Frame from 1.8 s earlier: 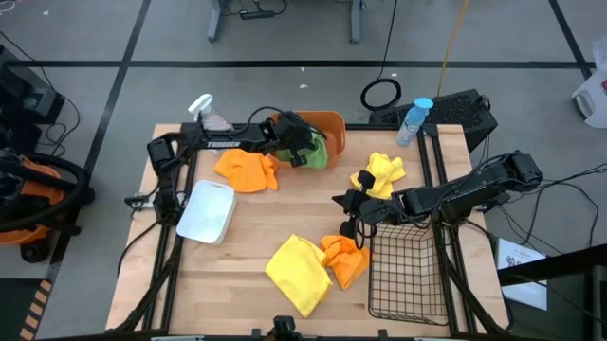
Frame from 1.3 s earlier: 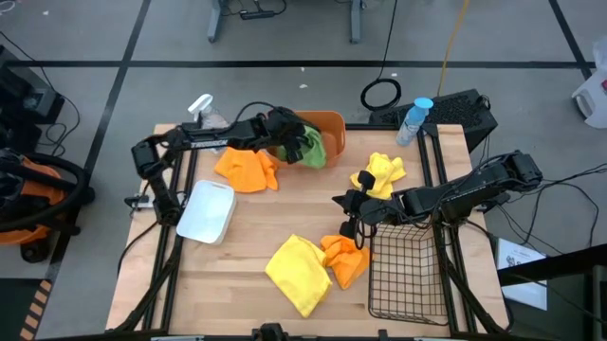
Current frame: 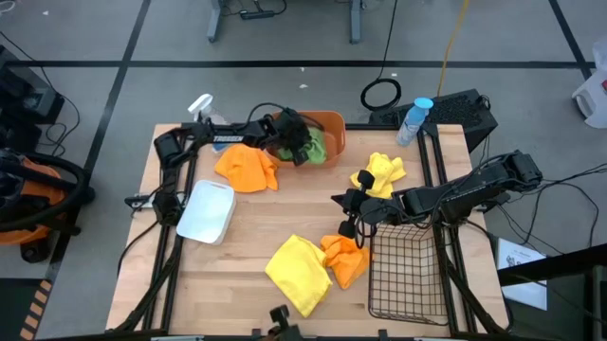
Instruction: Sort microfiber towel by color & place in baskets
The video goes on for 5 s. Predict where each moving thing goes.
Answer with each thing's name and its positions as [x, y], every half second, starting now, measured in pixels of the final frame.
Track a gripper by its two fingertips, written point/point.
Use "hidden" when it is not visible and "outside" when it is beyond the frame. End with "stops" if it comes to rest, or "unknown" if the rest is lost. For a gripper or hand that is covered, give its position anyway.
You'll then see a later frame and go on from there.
robot's left gripper: [305, 142]/[305, 142] [304, 144]/[304, 144] [312, 137]/[312, 137] [294, 127]/[299, 134] [309, 142]/[312, 152] [310, 140]/[311, 142] [310, 146]/[311, 149] [299, 144]/[303, 152] [293, 177]/[295, 187] [300, 222]/[300, 234] [305, 239]/[304, 257]
robot's right gripper: [331, 198]/[331, 197] [331, 198]/[331, 198] [331, 198]/[331, 198] [331, 198]/[331, 198] [331, 198]/[331, 198] [331, 198]/[331, 198] [331, 198]/[331, 198] [331, 198]/[331, 198] [334, 205]/[334, 205] [335, 214]/[335, 214] [335, 224]/[335, 224]

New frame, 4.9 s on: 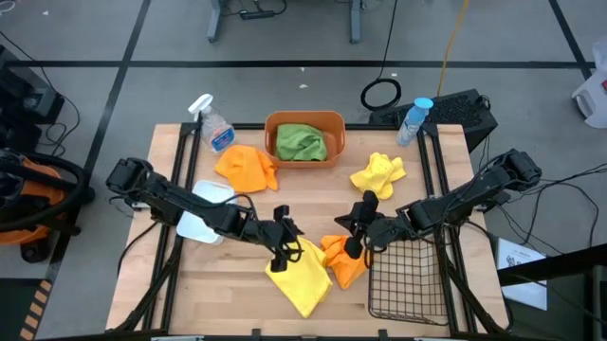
folded yellow towel: [300, 274] [300, 274] [301, 273] [303, 269] [303, 263] [305, 260] [307, 261] [306, 263] [306, 263] [322, 263] [361, 265]
robot's left gripper: [304, 236]/[303, 252] [306, 245]/[304, 262] [305, 245]/[304, 260] [302, 255]/[302, 256] [299, 252]/[299, 253] [305, 250]/[305, 251] [304, 254]/[304, 255] [305, 254]/[304, 255] [305, 252]/[305, 254] [307, 260]/[306, 263] [306, 248]/[304, 271]
robot's right gripper: [335, 221]/[335, 221] [335, 235]/[335, 235] [331, 250]/[331, 250] [326, 261]/[326, 261] [328, 268]/[328, 268] [311, 281]/[313, 262] [307, 274]/[317, 246] [305, 272]/[316, 244] [303, 271]/[313, 250] [315, 267]/[316, 266] [359, 273]/[359, 273]

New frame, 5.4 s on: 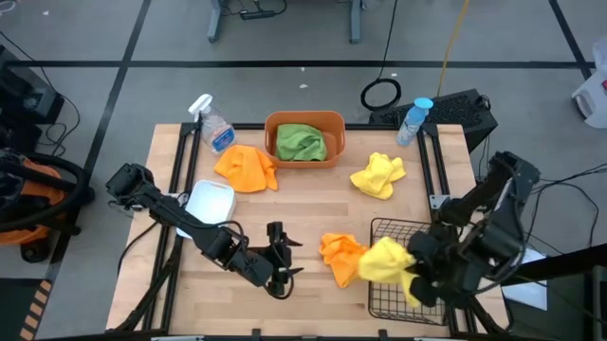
folded yellow towel: [392, 266] [404, 258] [401, 251] [398, 246] [396, 245] [396, 253] [395, 262] [392, 272] stops
robot's right gripper: [409, 269]/[409, 269] [420, 261]/[420, 261] [408, 257]/[408, 257] [412, 250]/[412, 250] [412, 246]/[412, 246] [399, 264]/[400, 263] [411, 280]/[416, 268] [413, 296]/[418, 282] [397, 313]/[398, 302] [387, 282]/[388, 282] [390, 273]/[391, 273]

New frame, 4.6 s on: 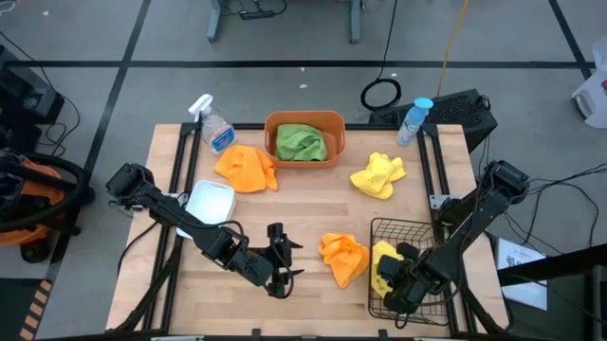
robot's left gripper: [303, 248]/[304, 271] [303, 248]/[304, 271] [303, 248]/[304, 271] [303, 248]/[304, 271] [303, 248]/[304, 271] [304, 244]/[306, 266] [313, 226]/[316, 247] [311, 211]/[314, 231] [300, 201]/[304, 220] stops
robot's right gripper: [387, 280]/[387, 280] [390, 273]/[390, 273] [388, 279]/[390, 275] [396, 263]/[398, 257] [406, 261]/[407, 260] [405, 266]/[405, 266] [389, 233]/[389, 233] [372, 180]/[373, 180] [366, 178]/[369, 170] [364, 182]/[367, 169] [370, 183]/[371, 180]

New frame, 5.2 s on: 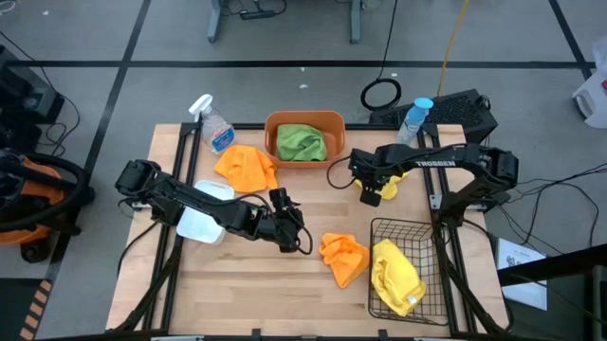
crumpled yellow towel: [382, 177] [383, 204] [384, 231] [392, 262] [417, 300] [398, 301] [394, 286] [395, 283] stops
robot's left gripper: [300, 205]/[304, 224] [301, 205]/[304, 225] [305, 213]/[308, 233] [305, 217]/[309, 237] [307, 222]/[310, 243] [308, 224]/[311, 244] [308, 225]/[310, 245] stops
robot's right gripper: [371, 184]/[371, 183] [369, 194]/[369, 194] [383, 216]/[383, 216] [411, 266]/[411, 266] [436, 299]/[436, 299] [416, 301]/[416, 301] [403, 278]/[403, 278] [400, 257]/[400, 257] [400, 256]/[403, 252] [400, 261]/[404, 249] [397, 261]/[397, 260]

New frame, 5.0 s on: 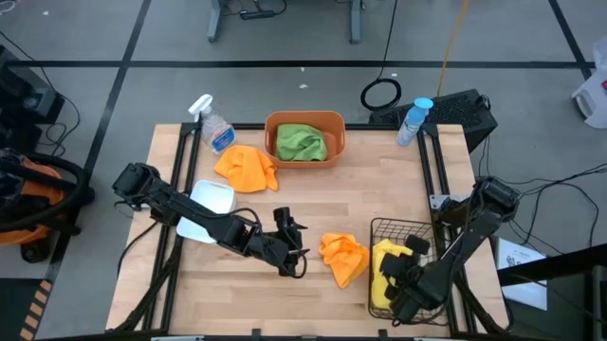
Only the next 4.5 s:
orange microfiber towel: [344, 259] [344, 259] [344, 258] [345, 257] [342, 254] [330, 243] [304, 235] [289, 238] [284, 228] [267, 215]
robot's left gripper: [307, 229]/[309, 250] [314, 234]/[315, 256] [325, 246]/[324, 266] [331, 244]/[330, 262] [328, 245]/[328, 246] [316, 232]/[316, 233] [299, 224]/[299, 224] [285, 223]/[285, 224] [273, 213]/[273, 214] [256, 198]/[256, 199]
robot's right gripper: [397, 261]/[397, 260] [395, 260]/[396, 259] [402, 265]/[404, 260] [389, 272]/[391, 267] [374, 280]/[375, 275] [367, 284]/[368, 279] [360, 282]/[362, 277] [348, 274]/[350, 269] [325, 248]/[327, 244] [315, 237]/[316, 234]

